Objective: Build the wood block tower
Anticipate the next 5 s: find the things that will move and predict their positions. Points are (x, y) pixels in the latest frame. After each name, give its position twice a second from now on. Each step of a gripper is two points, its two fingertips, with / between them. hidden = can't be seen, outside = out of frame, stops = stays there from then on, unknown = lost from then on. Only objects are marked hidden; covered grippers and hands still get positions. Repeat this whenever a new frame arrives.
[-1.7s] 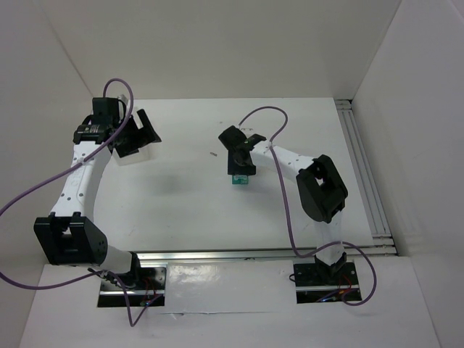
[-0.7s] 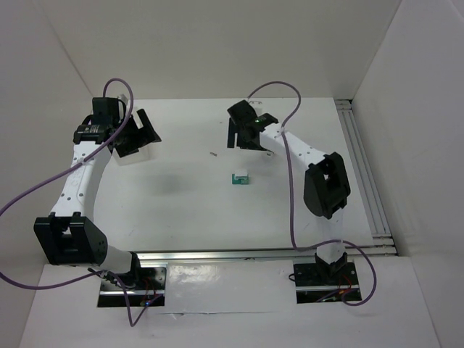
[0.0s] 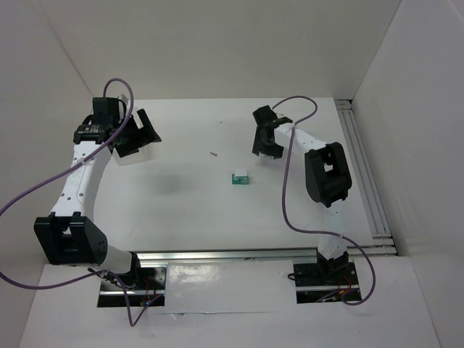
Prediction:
white block with red cross: (267, 157) (269, 161) (273, 158) (273, 158) (278, 160) (284, 160) (287, 159) (292, 156) (292, 153) (289, 157) (287, 162)
robot's right gripper: (260, 154)/(274, 157) (264, 159)/(276, 161) (282, 161)/(295, 164) (267, 154)/(287, 159) (275, 158)/(294, 163) (282, 157)/(301, 162) (281, 155)/(300, 160) (292, 154)/(310, 160) (287, 149)/(303, 152) (290, 154)/(298, 155) (284, 158)/(292, 159)

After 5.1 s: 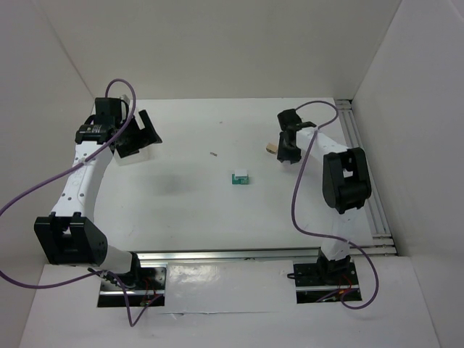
white block with red cross: (286, 163) (281, 188) (276, 182) (275, 178) hidden hidden hidden (273, 185) (274, 194) (272, 192) (269, 193)
robot's left gripper: (139, 150)/(160, 140) (140, 156)/(162, 146) (140, 153)/(162, 143) (143, 156)/(164, 146) (147, 156)/(168, 147) (150, 157)/(171, 148) (151, 157)/(173, 149) (149, 157)/(171, 149) (148, 157)/(170, 150) (149, 158)/(171, 150) (152, 158)/(175, 151)
robot's right gripper: (283, 161)/(291, 162) (277, 191)/(285, 191) (267, 186)/(281, 185) (265, 185)/(279, 183) (265, 180)/(280, 179) (265, 179)/(278, 179) (268, 178)/(275, 178) (271, 191)/(279, 192) (271, 200)/(278, 200) (265, 194)/(282, 193) (260, 189)/(279, 189)

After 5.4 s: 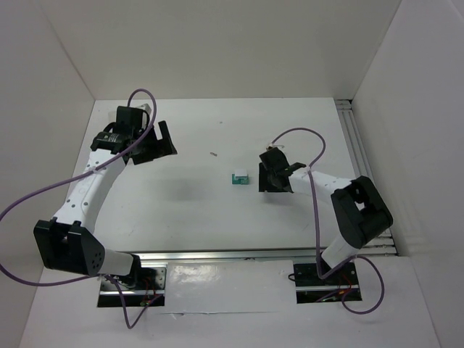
white block with red cross: (267, 191) hidden (267, 177) (267, 176) (265, 176) (257, 175) (256, 175) (258, 175) (258, 174) (257, 172) (261, 168)
robot's right gripper: (263, 188)/(276, 188) (264, 180)/(271, 180) (264, 175)/(271, 176) (264, 173)/(272, 174) (260, 165)/(270, 165) (265, 175)/(283, 177) (255, 170)/(272, 170) (254, 175)/(270, 175) (270, 171)/(286, 173) (257, 170)/(274, 172) (263, 167)/(280, 169)

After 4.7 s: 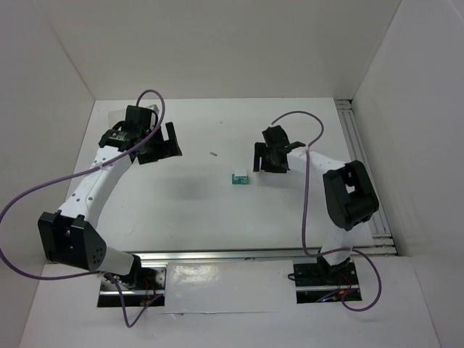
white block with red cross: (257, 172) (263, 165) (265, 164) (262, 162) (259, 159) (258, 159) (258, 159) (258, 159) (258, 159) hidden (246, 165)
robot's right gripper: (256, 169)/(273, 171) (272, 166)/(289, 168) (256, 157)/(274, 161) (251, 160)/(268, 167) (250, 151)/(265, 156) (254, 157)/(264, 159) (256, 153)/(265, 154) (254, 154)/(265, 156) (256, 154)/(263, 156) (258, 151)/(265, 152) (243, 158)/(251, 158)

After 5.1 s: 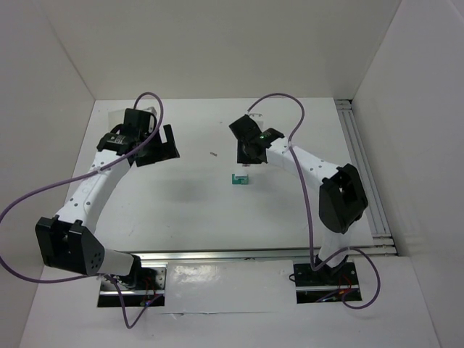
white block with red cross: (246, 165) (244, 169) (243, 173) stops
robot's right gripper: (243, 160)/(251, 160) (240, 167)/(248, 167) (240, 169)/(247, 169) (237, 168)/(245, 168) (234, 169)/(247, 169) (230, 171)/(251, 170) (233, 174)/(249, 173) (234, 174)/(248, 173) (234, 174)/(246, 173) (235, 174)/(247, 174) (231, 174)/(252, 173)

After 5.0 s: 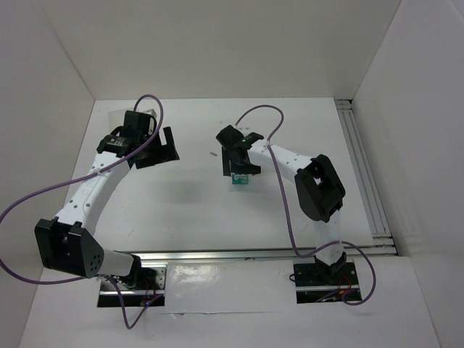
tan wooden block: hidden (272, 149) (272, 149) (272, 149) (275, 148) (279, 146) (281, 143) (280, 141) (279, 141) (274, 143) (272, 142)
robot's right gripper: (231, 174)/(252, 173) (231, 138)/(255, 138) (273, 141)/(287, 147) (269, 147)/(278, 152) (275, 150)/(276, 151) (274, 148)/(287, 153) (282, 140)/(295, 146) (279, 135)/(291, 141) (273, 136)/(283, 141) (267, 143)/(276, 146) (264, 141)/(275, 146)

